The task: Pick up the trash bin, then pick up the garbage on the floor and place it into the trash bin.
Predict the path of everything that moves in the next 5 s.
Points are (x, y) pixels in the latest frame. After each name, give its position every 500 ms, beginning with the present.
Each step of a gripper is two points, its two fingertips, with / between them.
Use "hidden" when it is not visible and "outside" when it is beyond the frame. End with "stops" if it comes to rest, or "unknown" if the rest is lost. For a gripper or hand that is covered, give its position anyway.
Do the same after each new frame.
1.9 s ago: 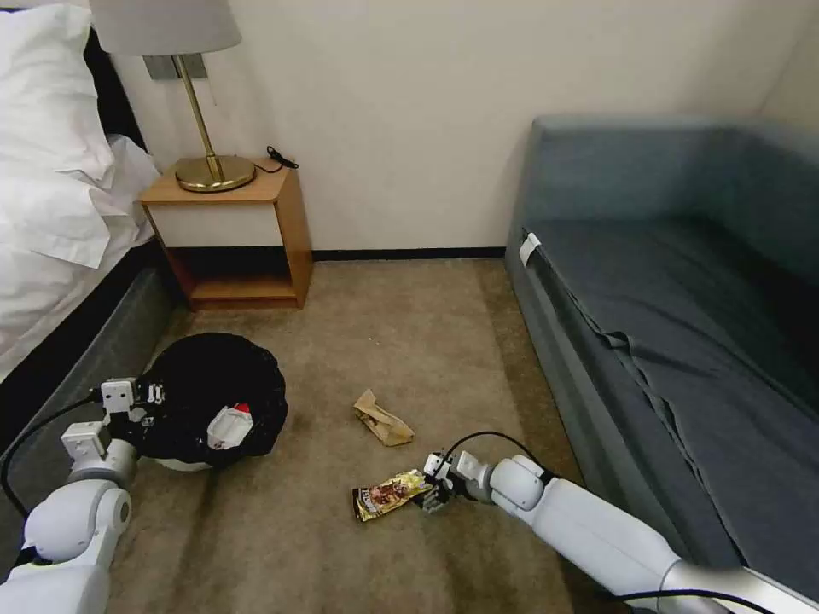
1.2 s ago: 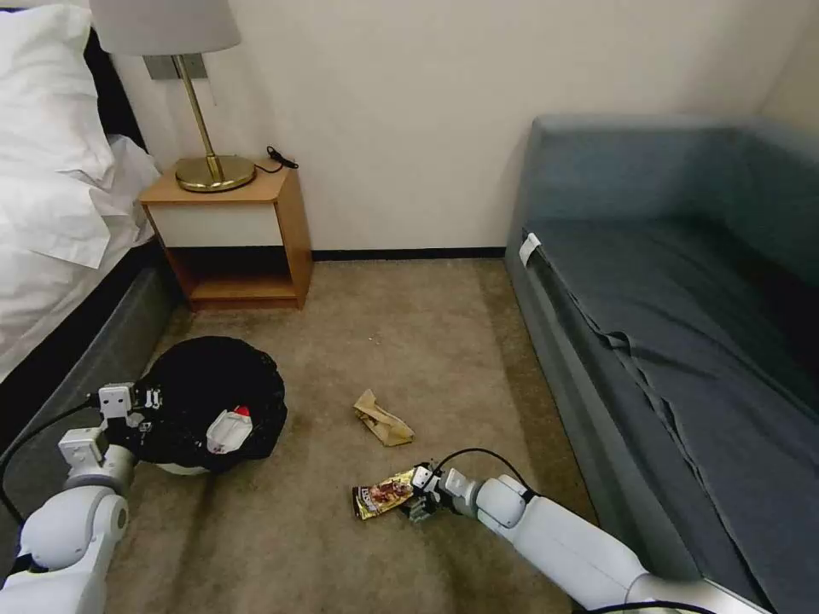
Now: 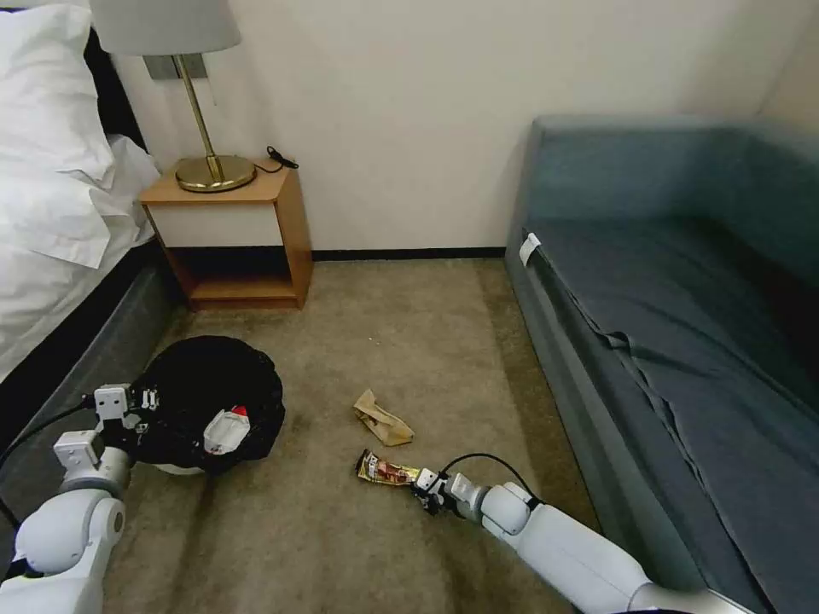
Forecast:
white trash bin with black liner: (207, 404) (217, 407) (226, 409) (240, 408) (255, 407) (261, 408) (255, 411) (250, 412) (237, 417) (228, 421) (235, 420)
yellow and brown snack wrapper: (390, 472) (404, 421) (418, 371) (366, 354) (297, 345) (260, 349) (265, 362) hidden hidden hidden hidden
white and red package: (227, 430) (236, 432) (245, 434) (257, 434) (270, 433) (276, 434) (273, 437) (267, 439) (255, 442) stops
robot's left gripper: (149, 377)/(154, 376) (158, 377)/(162, 376) (171, 381)/(175, 380) (188, 380)/(192, 380) (211, 373)/(215, 373) (212, 379)/(216, 379) (207, 382)/(211, 381) (199, 385)/(203, 385) (181, 390)/(185, 389) (168, 394)/(172, 394) (172, 389)/(176, 389)
robot's right gripper: (409, 486)/(409, 486) (417, 465)/(417, 465) (437, 395)/(437, 395) (430, 349)/(430, 350) (319, 358)/(319, 358) (273, 382)/(273, 382) (286, 393)/(276, 401) (312, 375)/(280, 400) (382, 379)/(349, 406) (369, 400)/(346, 433) (387, 412)/(367, 446)

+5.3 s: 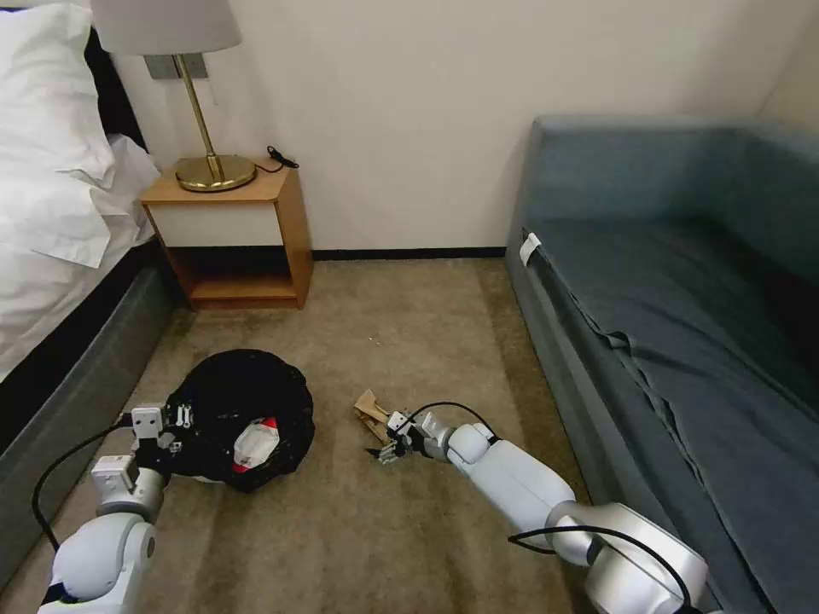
white trash bin with black liner: (239, 420) (238, 422) (235, 423) (236, 421) (237, 418) (237, 415) (237, 411) (241, 411) (238, 412) (233, 404) (228, 380)
crumpled brown paper bag: (383, 420) (378, 422) (376, 425) (363, 394) (344, 341) (314, 309) (252, 362) (242, 407) (235, 437) (232, 429) (231, 402)
white and red package: (256, 444) (255, 447) (251, 447) (252, 445) (252, 442) (252, 439) (252, 435) (257, 438) (257, 433) (253, 427) (253, 396)
robot's left gripper: (185, 390)/(188, 390) (182, 394)/(186, 393) (180, 393)/(184, 393) (174, 391)/(178, 391) (184, 387)/(188, 387) (184, 382)/(188, 382) (179, 381)/(183, 381) (184, 383)/(189, 382) (182, 383)/(187, 383) (175, 384)/(179, 384) (158, 360)/(161, 359)
robot's right gripper: (389, 417)/(368, 451) (386, 422)/(368, 449) (383, 435)/(377, 445) (384, 425)/(383, 425) (368, 362)/(368, 363) (321, 329)/(321, 329) (263, 395)/(263, 395) (262, 420)/(256, 429) (271, 385)/(246, 421) (349, 283)/(307, 317) (433, 308)/(394, 333)

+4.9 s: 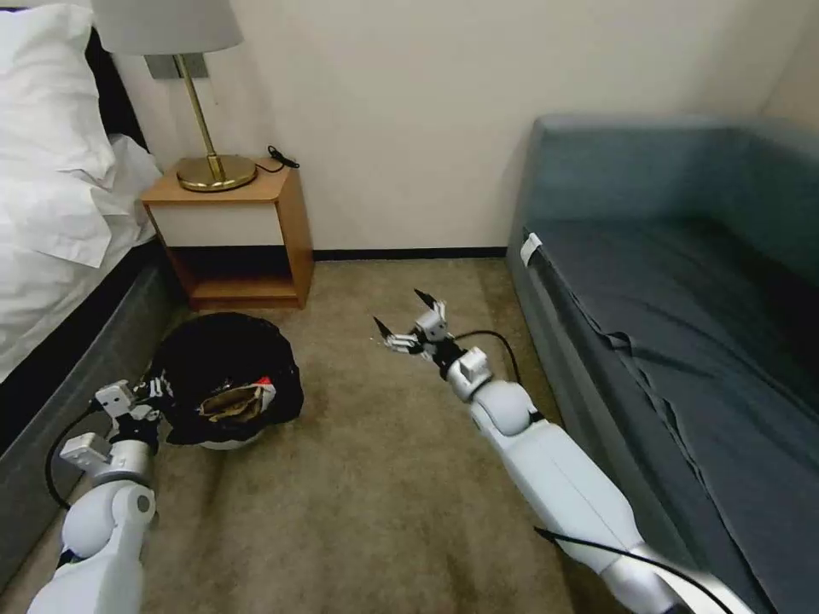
white trash bin with black liner: (227, 381) (235, 375) (247, 376) (245, 382) (243, 388) stops
crumpled brown paper bag: (230, 404) (235, 395) (247, 395) stops
white and red package: (252, 399) (256, 385) (266, 384) (263, 387) (259, 391) stops
robot's left gripper: (158, 363)/(162, 362) (169, 363)/(171, 361) (184, 368)/(187, 366) (182, 379)/(192, 368) (157, 391)/(186, 365) (130, 397)/(174, 375) (119, 385)/(180, 373) (112, 406)/(172, 391) stops
robot's right gripper: (420, 297)/(381, 325) (454, 332)/(414, 355) (463, 347)/(423, 369) (461, 351)/(420, 373) (461, 356)/(421, 379) (488, 352)/(443, 364) (501, 362)/(455, 368) (498, 369)/(452, 373) stops

